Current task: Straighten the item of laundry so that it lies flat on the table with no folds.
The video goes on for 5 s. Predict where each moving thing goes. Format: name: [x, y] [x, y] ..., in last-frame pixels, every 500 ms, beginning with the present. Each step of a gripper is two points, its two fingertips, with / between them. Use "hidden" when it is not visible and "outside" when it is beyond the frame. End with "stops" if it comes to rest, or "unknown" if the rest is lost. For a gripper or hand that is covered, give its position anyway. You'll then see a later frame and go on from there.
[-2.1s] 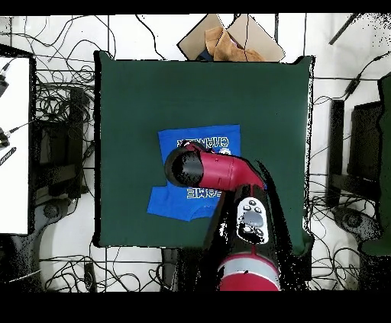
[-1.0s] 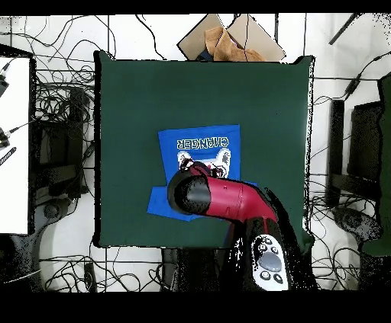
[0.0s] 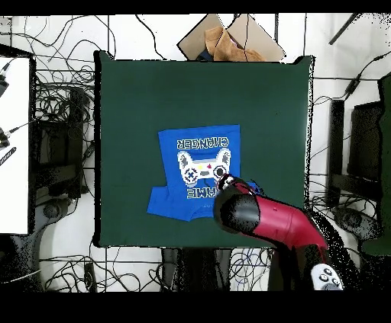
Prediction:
gripper: [236, 181]/[236, 181] [245, 183]/[245, 183] [238, 184]/[238, 184] [235, 180]/[235, 180] [240, 179]/[240, 179] [240, 181]/[240, 181] [235, 184]/[235, 184] [238, 185]/[238, 185] [243, 186]/[243, 186] [251, 191]/[251, 191] [250, 194]/[250, 194]

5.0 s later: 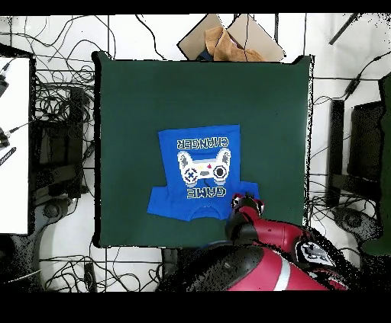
gripper: [248, 194]/[248, 194] [244, 196]/[244, 196] [249, 198]/[249, 198] [255, 197]/[255, 197] [258, 198]/[258, 198] [259, 202]/[259, 202] [255, 201]/[255, 201] [250, 200]/[250, 200] [247, 199]/[247, 199] [250, 199]/[250, 199] [251, 199]/[251, 199]

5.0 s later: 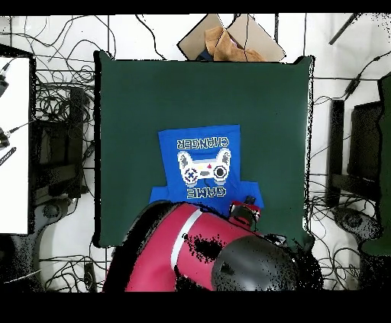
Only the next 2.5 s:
gripper: [251, 199]/[251, 199] [252, 198]/[252, 198] [254, 198]/[254, 198] [261, 206]/[261, 206] [270, 200]/[270, 200] [264, 196]/[264, 196]

